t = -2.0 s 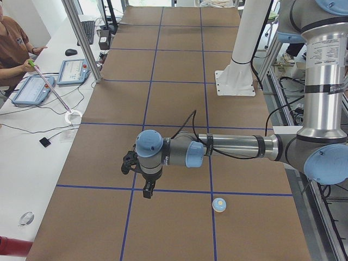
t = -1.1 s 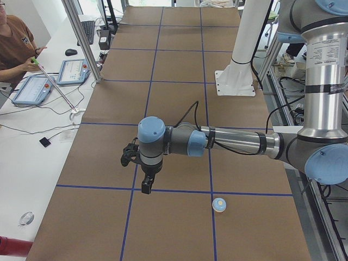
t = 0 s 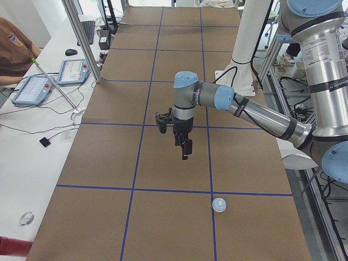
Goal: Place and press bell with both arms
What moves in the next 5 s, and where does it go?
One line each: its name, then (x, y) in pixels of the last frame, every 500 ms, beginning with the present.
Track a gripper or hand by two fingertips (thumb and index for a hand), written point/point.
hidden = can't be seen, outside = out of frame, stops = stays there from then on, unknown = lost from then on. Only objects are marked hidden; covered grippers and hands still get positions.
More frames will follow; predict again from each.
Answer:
robot's left gripper: (184, 160)/(178, 147) (203, 172)/(190, 161) (216, 176)/(199, 170) (228, 185)/(209, 183) (230, 194)/(211, 195) (227, 194)/(209, 197) (223, 198)/(206, 200) (223, 201)/(206, 203) (226, 202)/(208, 204) (228, 203)/(211, 205) (230, 207)/(212, 209)

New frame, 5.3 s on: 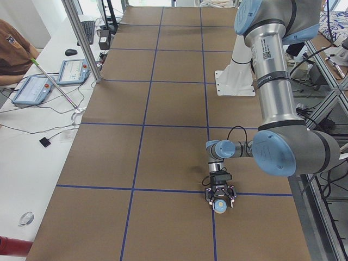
small blue and white bell: (220, 206) (223, 207) (226, 205) (212, 188) (190, 164) (172, 137) (157, 106) (156, 90) (159, 79) (162, 71) (161, 71)
robot's left gripper: (231, 208)/(214, 210) (230, 211)/(218, 213) (234, 211)/(221, 212) (231, 203)/(217, 204) (203, 179)/(191, 178) (174, 144)/(164, 142) (157, 111)/(150, 107) (157, 92)/(154, 87) (158, 83)/(159, 77) (159, 74)/(161, 68) (158, 74)/(161, 69)

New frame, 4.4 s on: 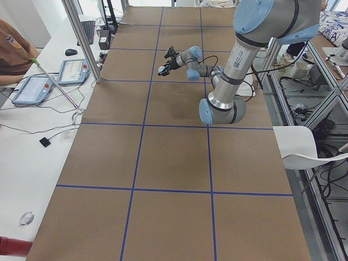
small blue and white bell: (162, 71) (161, 71) (161, 72) (161, 74) (161, 75) (161, 76) stops
robot's left gripper: (159, 75)/(161, 69) (158, 74)/(161, 69) (157, 76)/(160, 71) (157, 78)/(160, 73) (157, 78)/(160, 73) (156, 78)/(160, 71) (155, 76)/(159, 69) (144, 76)/(148, 68) (127, 82)/(132, 75) (114, 98)/(122, 90) (105, 117)/(115, 109)
robot's right gripper: (175, 3)/outside (175, 3)/outside (175, 3)/outside (175, 3)/outside (175, 3)/outside (175, 3)/outside (175, 3)/outside (172, 2)/outside (161, 12)/(162, 8) (158, 26)/(159, 24) (159, 44)/(159, 44)

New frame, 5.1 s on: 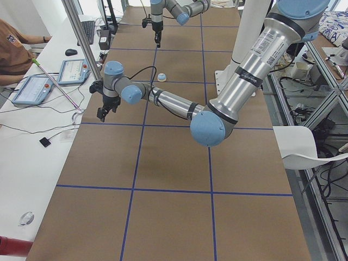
hand on the right: (48, 41)/(52, 37) (42, 49)/(45, 46) outside outside outside outside outside outside outside outside outside
robot's left gripper: (103, 121)/(114, 112) (102, 131)/(114, 122) (104, 132)/(115, 124) (104, 132)/(116, 123) (104, 133)/(116, 124) (104, 133)/(116, 124) (104, 133)/(116, 124) (105, 134)/(117, 125) (108, 153)/(120, 142) (110, 179)/(125, 165) (125, 196)/(139, 180)
robot's right gripper: (159, 47)/(159, 47) (160, 60)/(160, 60) (160, 70)/(160, 70) (161, 72)/(161, 72) (162, 74)/(162, 74) (162, 74)/(162, 74) (161, 73)/(161, 73) (160, 61)/(161, 59) (162, 41)/(163, 36) (166, 24)/(165, 18) (170, 10)/(168, 6)

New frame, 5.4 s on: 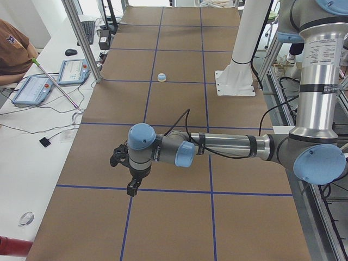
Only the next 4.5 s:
robot's left gripper: (134, 193)/(144, 175) (140, 193)/(149, 175) (145, 196)/(154, 178) (148, 198)/(156, 180) (148, 195)/(156, 176) (148, 190)/(156, 172) stops

